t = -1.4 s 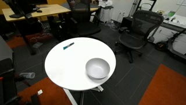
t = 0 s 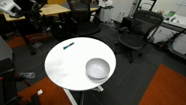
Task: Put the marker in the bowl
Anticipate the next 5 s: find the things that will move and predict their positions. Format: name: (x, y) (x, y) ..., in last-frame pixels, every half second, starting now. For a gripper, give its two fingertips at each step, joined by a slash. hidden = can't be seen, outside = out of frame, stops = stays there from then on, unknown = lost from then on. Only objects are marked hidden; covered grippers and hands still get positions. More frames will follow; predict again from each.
teal marker: (69, 46) (69, 46) (69, 46) (69, 46) (69, 46) (69, 46) (69, 46) (71, 46) (79, 41) (92, 35) (100, 41)
gripper: (49, 32)/(38, 28) (56, 37)/(48, 33) (63, 39)/(55, 36) (69, 42)/(62, 39) (72, 45)/(65, 42) (73, 47)/(66, 44) (72, 47)/(69, 45) (72, 46)/(71, 46) (81, 40)/(80, 40) (94, 33)/(93, 32) (103, 42)/(102, 40)

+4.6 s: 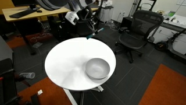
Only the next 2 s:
teal marker: (95, 34) (100, 43) (100, 53) (98, 62) (96, 70)
gripper: (97, 33)/(96, 32) (104, 44)/(103, 43) (101, 55)/(100, 53) (99, 61)/(98, 60) (101, 64)/(99, 58)

